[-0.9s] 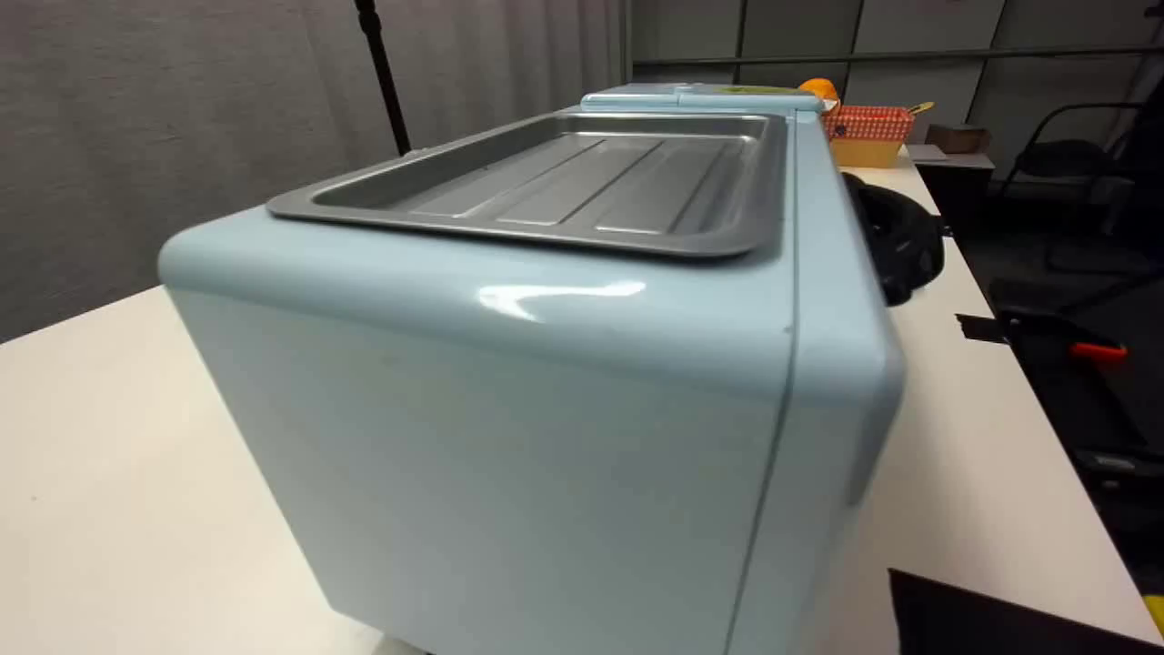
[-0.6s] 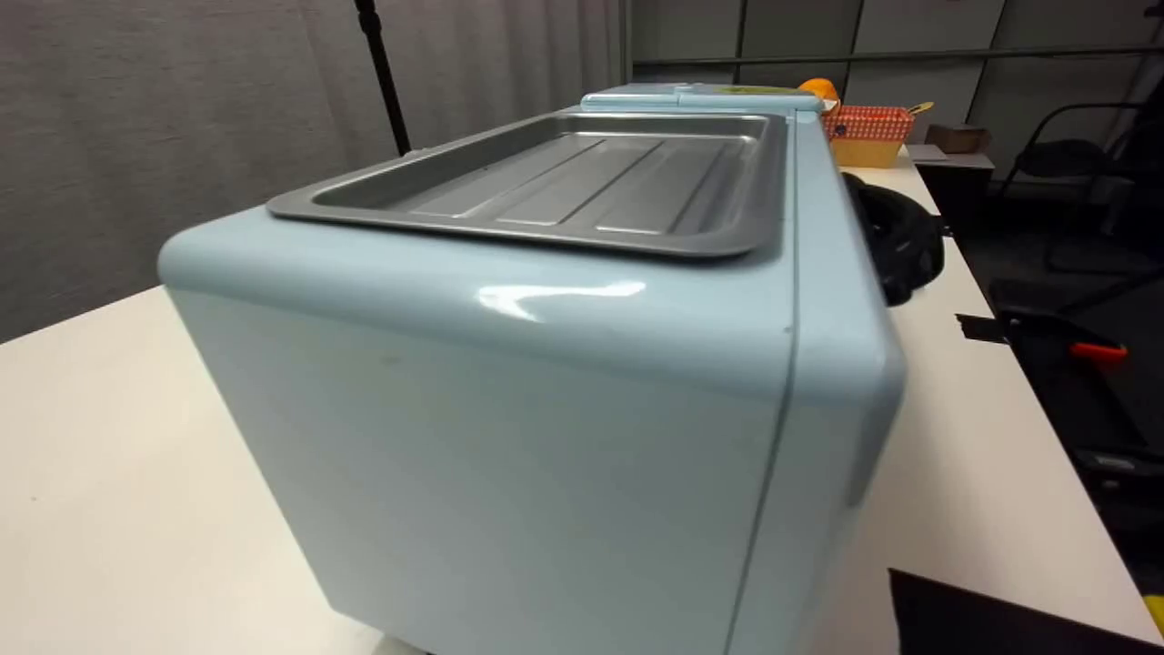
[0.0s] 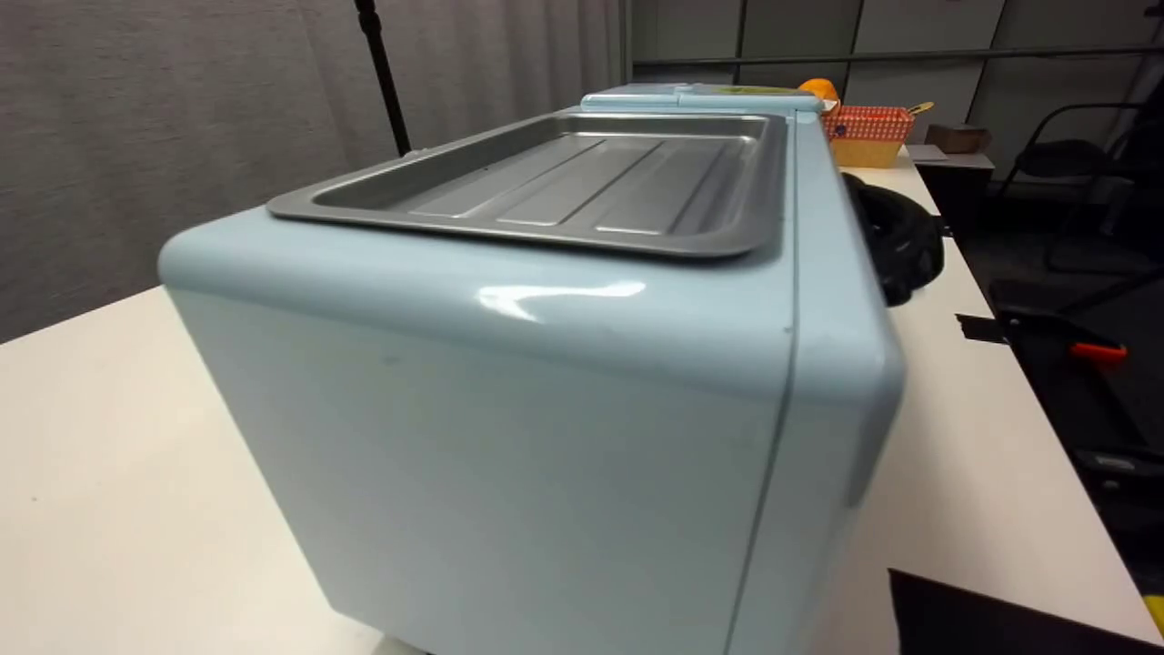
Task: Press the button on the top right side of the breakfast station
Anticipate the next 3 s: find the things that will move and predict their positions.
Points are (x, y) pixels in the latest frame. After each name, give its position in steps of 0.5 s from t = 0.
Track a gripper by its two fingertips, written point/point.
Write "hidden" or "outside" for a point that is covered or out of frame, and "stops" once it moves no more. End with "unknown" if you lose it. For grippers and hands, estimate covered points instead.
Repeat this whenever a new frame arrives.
black robot gripper: outside outside outside outside outside (824, 16)/(821, 15) (740, 44)/(737, 42)

